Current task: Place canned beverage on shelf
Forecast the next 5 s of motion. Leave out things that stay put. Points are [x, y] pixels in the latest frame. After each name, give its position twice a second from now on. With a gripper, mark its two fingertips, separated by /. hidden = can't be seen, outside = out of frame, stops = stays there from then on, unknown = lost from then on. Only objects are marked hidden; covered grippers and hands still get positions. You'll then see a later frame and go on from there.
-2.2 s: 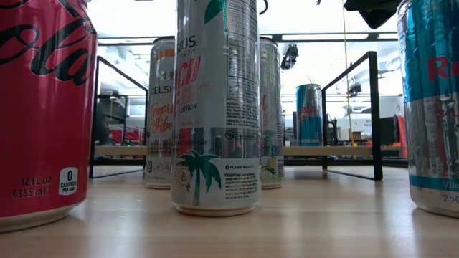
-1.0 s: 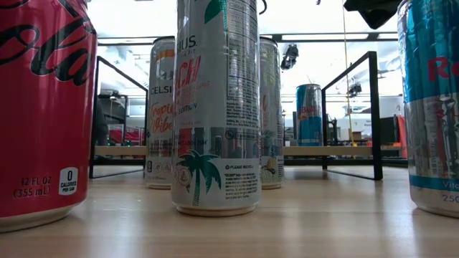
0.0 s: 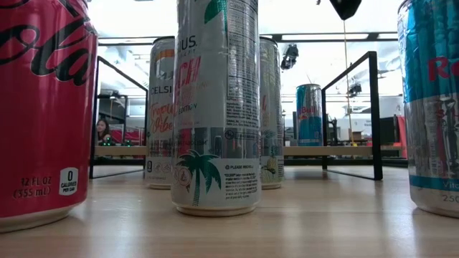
robot's right gripper: outside outside [223, 44]/[223, 44] [216, 46]/[216, 46] [219, 69]/[219, 69] [223, 77]/[223, 77] [208, 78]/[208, 78] [210, 83]/[210, 83] [206, 74]/[206, 74] [213, 54]/[213, 54] [210, 78]/[210, 78]

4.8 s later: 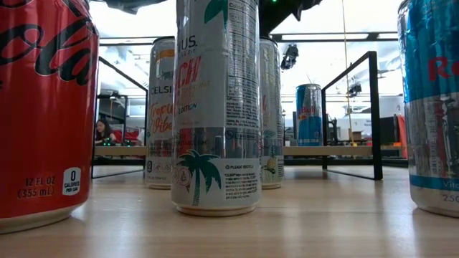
robot's right gripper: [210, 73]/[210, 73] [209, 77]/[209, 77] [208, 76]/[208, 76] [206, 62]/[206, 62] [218, 83]/[218, 83] [218, 82]/[218, 82] [220, 25]/[220, 25] outside outside outside outside

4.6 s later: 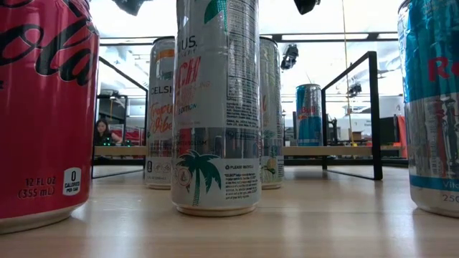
robot's right gripper: outside outside outside outside outside outside/[256, 15] [231, 9]/[240, 34] [241, 33]/[250, 49] [242, 37]/[252, 53] [243, 35]/[255, 58] [257, 67]/[268, 83]

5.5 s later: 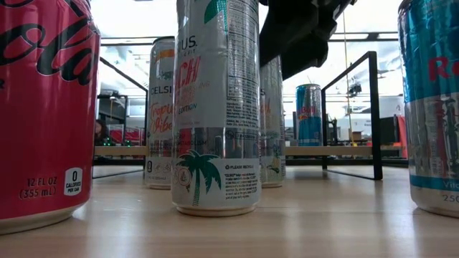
white Celsius Tropical Vibe can: [257, 113] [258, 113] [249, 93] [240, 73] [247, 93] [250, 98] [251, 99] [252, 99] [256, 100] [265, 102] [269, 105]
robot's right gripper: [255, 68]/[267, 85] [255, 65]/[263, 78] [236, 13]/[244, 29] [240, 51]/[247, 59] [244, 70]/[252, 76] [246, 73]/[257, 80] [233, 32]/[246, 47] [237, 52]/[238, 53] [246, 57]/[246, 57] [258, 63]/[258, 63] [263, 68]/[263, 68]

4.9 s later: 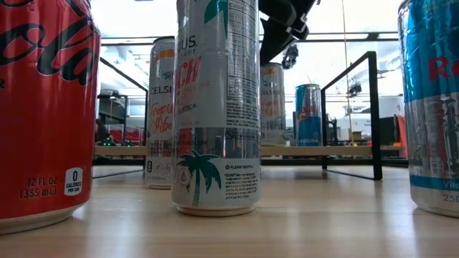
white Celsius Tropical Vibe can: [269, 105] [271, 107] [271, 107] [273, 107] [276, 109] stops
robot's right gripper: [262, 67]/[262, 68] [264, 71]/[265, 71] [256, 63]/[257, 63] [263, 77]/[264, 76] [269, 82]/[269, 82] [269, 76]/[269, 76] [274, 80]/[274, 80] [275, 81]/[275, 81] [276, 81]/[276, 81] [270, 58]/[270, 58] outside/[283, 0]

